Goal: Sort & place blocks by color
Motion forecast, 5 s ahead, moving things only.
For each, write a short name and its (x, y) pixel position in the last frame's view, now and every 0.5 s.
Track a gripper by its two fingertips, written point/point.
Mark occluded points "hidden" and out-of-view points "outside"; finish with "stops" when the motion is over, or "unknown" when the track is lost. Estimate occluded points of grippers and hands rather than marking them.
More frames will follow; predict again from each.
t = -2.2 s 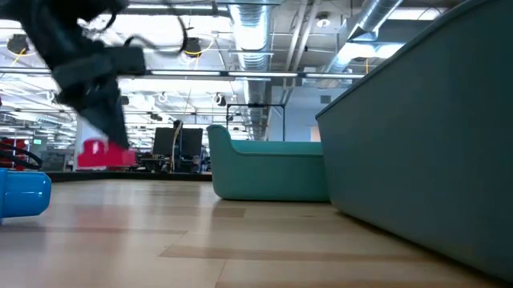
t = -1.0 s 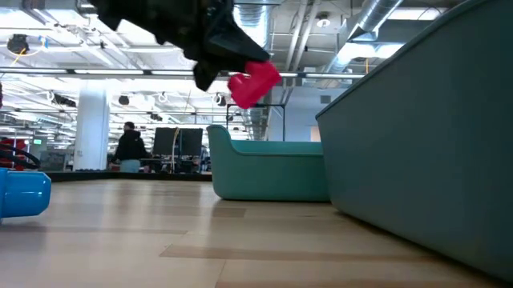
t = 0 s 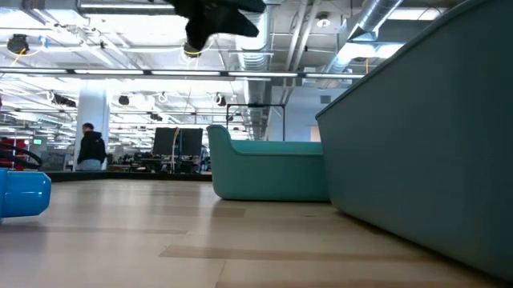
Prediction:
robot's left gripper: (258, 30)/(263, 9) (216, 11)/outside (211, 17)/outside stops

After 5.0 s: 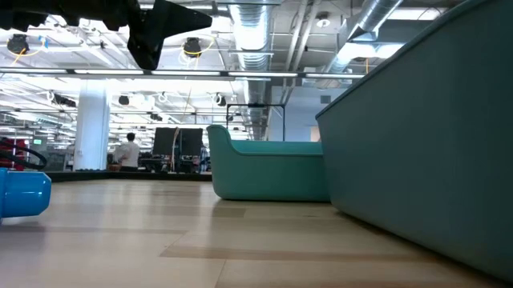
robot's left gripper: (211, 18)/outside outside outside outside outside outside outside outside outside outside outside
robot's right gripper: outside outside (445, 92)/(457, 106) (490, 148)/outside (485, 166)/outside (509, 209)/outside (499, 203)/(511, 200) (348, 103)/(358, 108) (292, 100)/(299, 107) (290, 65)/(307, 91) outside

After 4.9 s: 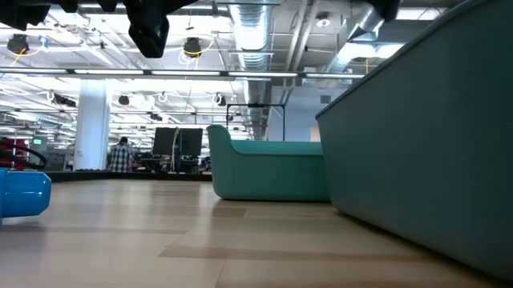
robot's left gripper: outside (160, 21)/outside outside outside outside outside outside outside outside outside outside
robot's right gripper: outside/(330, 7) outside outside outside outside outside outside outside outside outside outside

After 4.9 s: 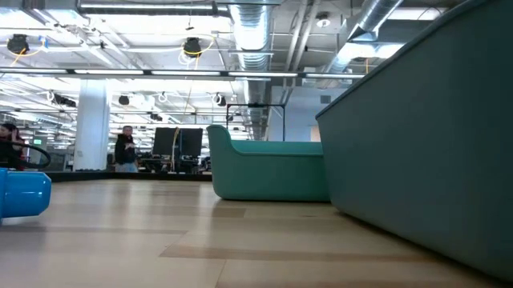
orange toy block: hidden (72, 29) (238, 38) (274, 100) (296, 141) hidden hidden hidden hidden hidden hidden
robot's left gripper: outside (97, 47)/(98, 34) (245, 45)/(250, 36) (272, 98)/(278, 90) (268, 86)/(281, 67) outside outside outside outside outside outside
robot's right gripper: outside outside outside outside outside outside outside/(358, 20) outside/(446, 33) outside outside outside

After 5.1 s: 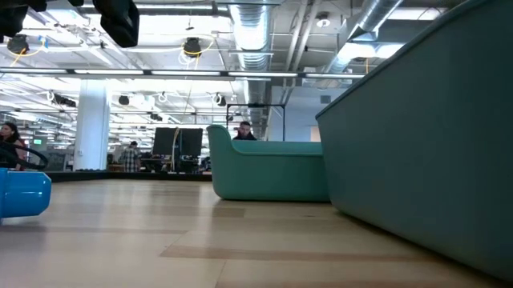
red toy block: hidden hidden hidden hidden hidden hidden hidden (348, 39) (319, 81) hidden hidden
robot's right gripper: outside outside outside outside outside outside outside (312, 34)/(309, 40) (301, 87)/(304, 96) (467, 21)/(430, 64) outside

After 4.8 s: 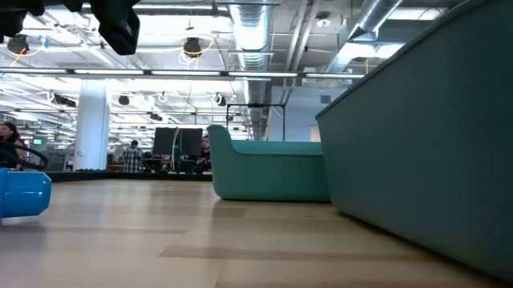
robot's right gripper: outside outside outside outside outside outside/(475, 16) outside/(449, 43) outside/(507, 97) outside outside outside

